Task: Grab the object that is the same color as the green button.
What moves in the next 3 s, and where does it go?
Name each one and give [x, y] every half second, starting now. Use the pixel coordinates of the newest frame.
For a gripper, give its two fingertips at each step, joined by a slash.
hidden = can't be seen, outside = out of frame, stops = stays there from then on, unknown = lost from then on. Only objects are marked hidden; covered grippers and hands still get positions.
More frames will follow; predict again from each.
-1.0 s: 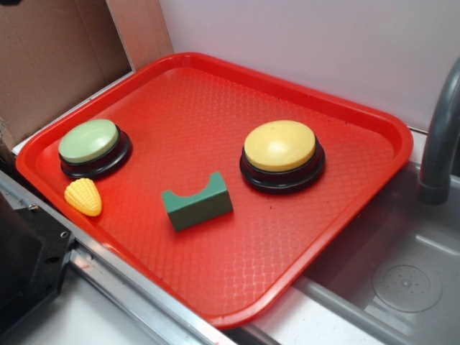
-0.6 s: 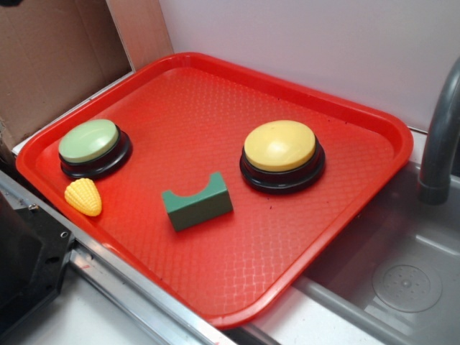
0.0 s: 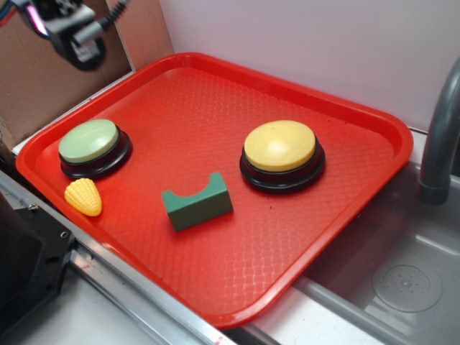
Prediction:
green arch block: [198, 203] [198, 203] [199, 203] [199, 203] [182, 174] [138, 102] [111, 59]
robot's right gripper: [63, 40]/[93, 62] [148, 111]/[181, 139] [189, 176]/[226, 209] [205, 200]/[241, 235] [198, 198]/[217, 217] [157, 121]/[179, 134] [116, 53]/[139, 58]

